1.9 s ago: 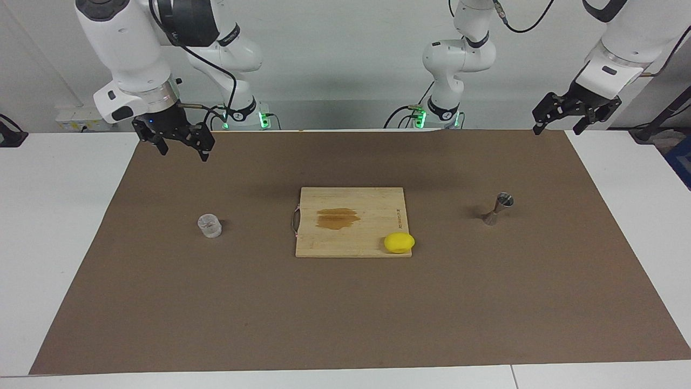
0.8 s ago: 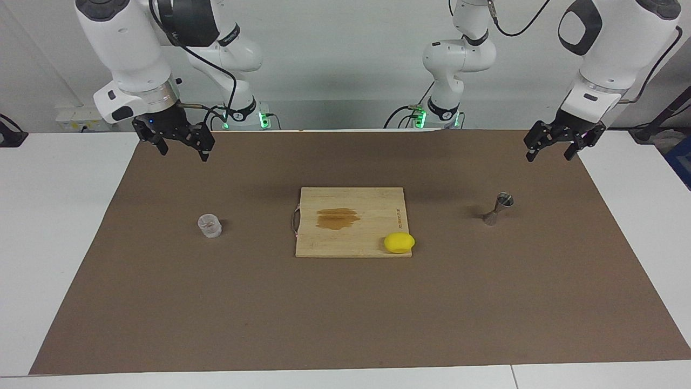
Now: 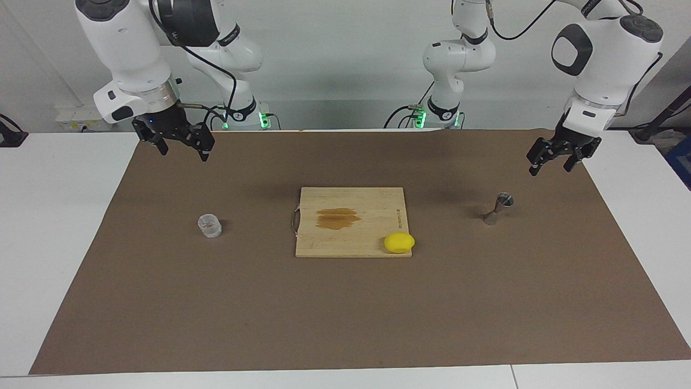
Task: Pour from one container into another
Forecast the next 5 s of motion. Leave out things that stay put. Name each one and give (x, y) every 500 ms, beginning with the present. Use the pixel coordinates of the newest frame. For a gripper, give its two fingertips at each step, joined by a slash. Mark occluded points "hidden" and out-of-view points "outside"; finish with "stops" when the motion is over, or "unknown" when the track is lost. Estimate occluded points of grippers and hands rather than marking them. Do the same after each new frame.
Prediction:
robot's left gripper: (535, 173)/(567, 169) (531, 168)/(561, 163) (528, 165)/(559, 161) (545, 165)/(572, 174) (550, 170)/(569, 190) (556, 174)/(569, 201) (532, 181)/(546, 208) (515, 186)/(530, 212) (504, 184)/(517, 210) (497, 186)/(510, 212) (495, 187)/(506, 210)

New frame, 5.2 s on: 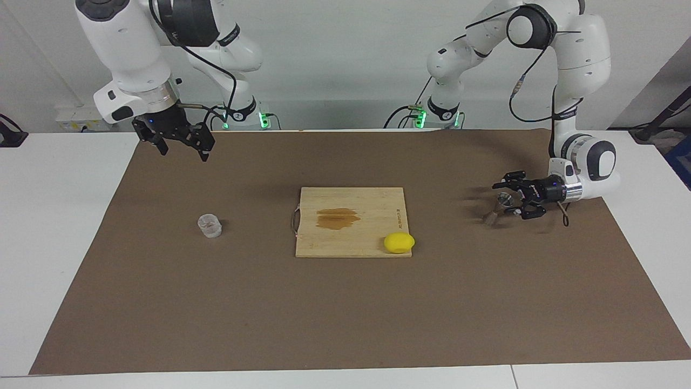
metal jigger: (498, 209) (498, 209) (498, 209) (494, 209) (465, 207) (417, 200) (373, 196) (333, 199) stops
robot's left gripper: (495, 188)/(506, 210) (496, 189)/(507, 210) (498, 192)/(505, 207) (497, 193)/(504, 207) (467, 188)/(471, 203) (419, 181)/(421, 197) (372, 178)/(375, 194) (328, 183)/(334, 198) (326, 188)/(333, 201) (326, 187)/(333, 200) (331, 182)/(344, 205)

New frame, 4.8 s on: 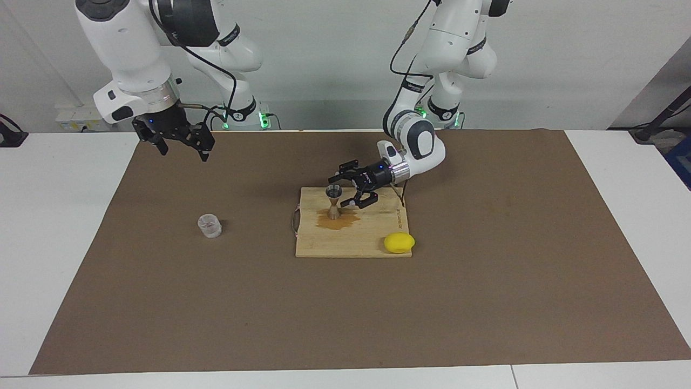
small clear glass: (209, 226) (209, 226) (209, 226) (209, 226) (209, 226) (209, 226) (209, 226) (209, 226) (213, 225) (251, 214) (299, 201)
robot's left gripper: (329, 184)/(340, 205) (348, 175)/(362, 198) (393, 167)/(406, 188) (450, 159)/(461, 180) (499, 156)/(505, 180) (527, 153)/(531, 181) (527, 149)/(535, 178) (537, 138)/(558, 166) (539, 143)/(574, 160) (527, 151)/(562, 154) (538, 145)/(573, 145)
robot's right gripper: (167, 152)/(204, 158) (167, 152)/(204, 158) (152, 152)/(188, 159) (152, 162)/(172, 179) (167, 198)/(175, 220) (185, 215)/(188, 240) (204, 219)/(204, 244) (212, 218)/(212, 241) (217, 224)/(216, 237) (256, 212)/(258, 226) (297, 201)/(303, 215)

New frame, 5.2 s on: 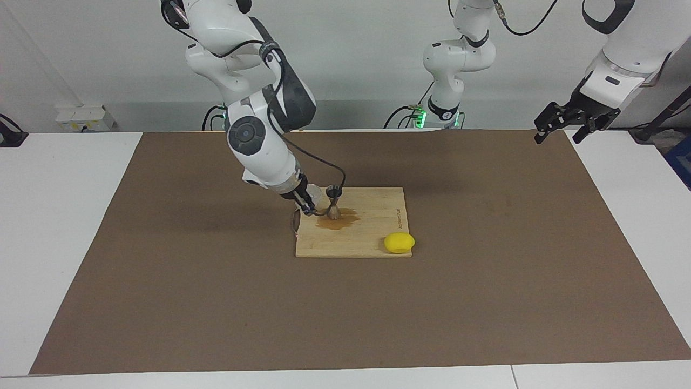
small clear glass: (313, 197) (318, 195) (317, 194) (316, 192) (316, 189) (315, 187) (318, 191) (314, 201) (287, 211) (238, 221) (212, 224)
robot's right gripper: (305, 197)/(312, 211) (307, 194)/(316, 207) (314, 192)/(324, 203) (309, 192)/(321, 204) (307, 192)/(319, 203) (306, 190)/(318, 201) (311, 192)/(322, 203) (309, 198)/(317, 211) (287, 213)/(291, 227) (239, 218)/(238, 233) (218, 222)/(217, 235)

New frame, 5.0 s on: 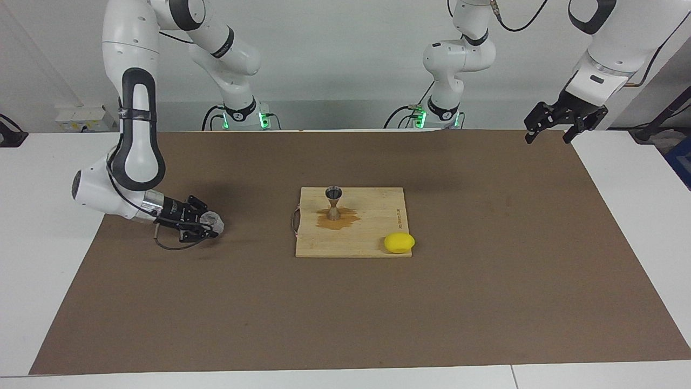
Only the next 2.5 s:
robot's right gripper: (218, 221)/(217, 234) (218, 219)/(216, 238) (192, 213)/(187, 238) (180, 207)/(191, 224) (191, 203)/(220, 213) (172, 166)/(207, 175)

